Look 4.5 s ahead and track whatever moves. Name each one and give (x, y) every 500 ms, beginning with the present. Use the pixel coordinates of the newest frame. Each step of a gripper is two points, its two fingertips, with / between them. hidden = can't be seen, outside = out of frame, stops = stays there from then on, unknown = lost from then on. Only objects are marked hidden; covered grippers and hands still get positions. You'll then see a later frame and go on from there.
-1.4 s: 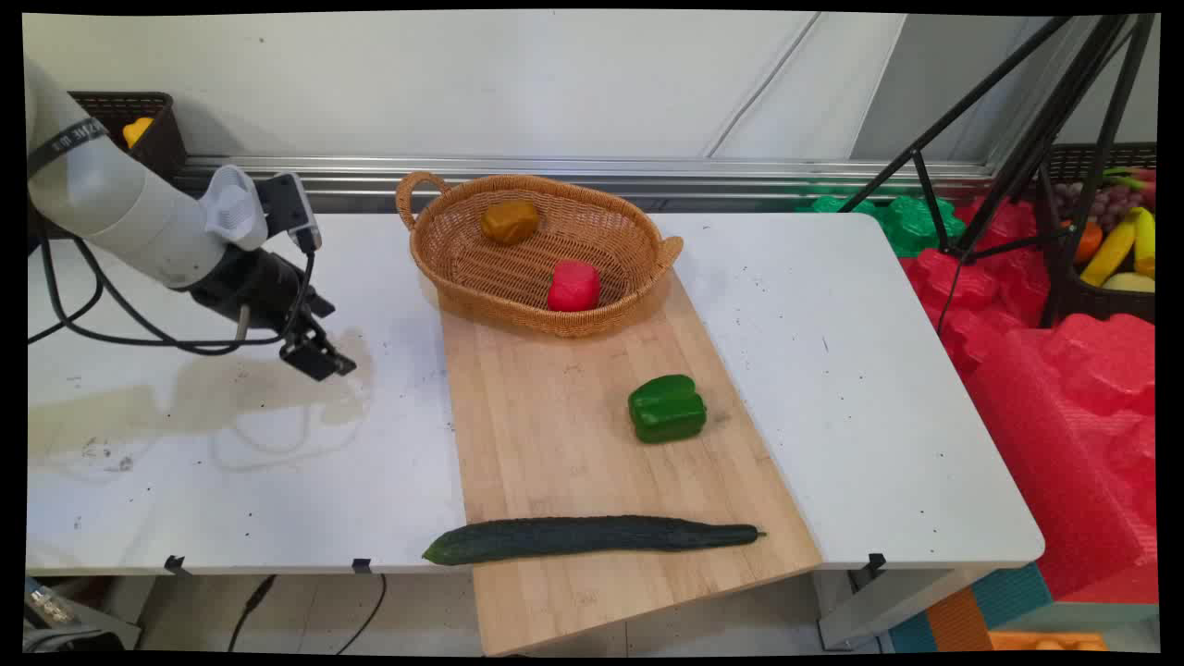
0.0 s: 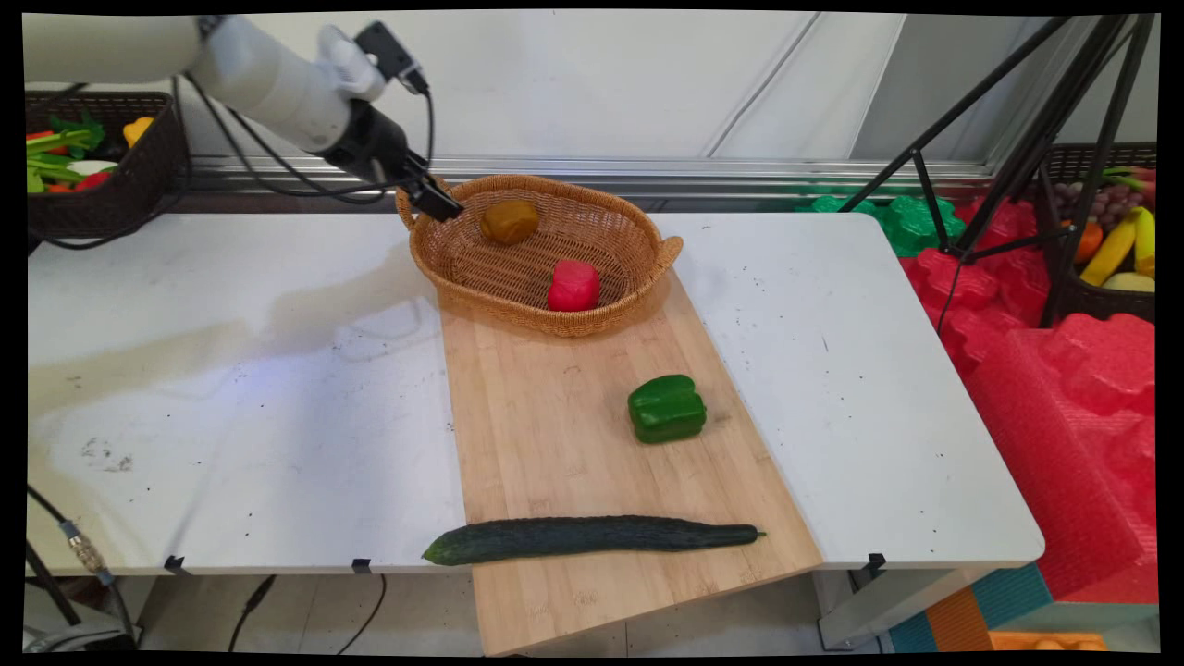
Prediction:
brown kiwi-like fruit: (511, 222) (511, 222) (511, 222) (510, 213) (507, 187) (503, 178) (495, 237) (495, 290) (499, 339) (503, 377)
robot gripper: (457, 215)/(427, 168) (482, 222)/(456, 180) (507, 230)/(484, 192) (523, 227)/(503, 192) (522, 201)/(504, 169) (520, 194)/(503, 161) (511, 255)/(495, 219) (509, 309)/(494, 273) (512, 360)/(498, 324) (514, 400)/(501, 364)

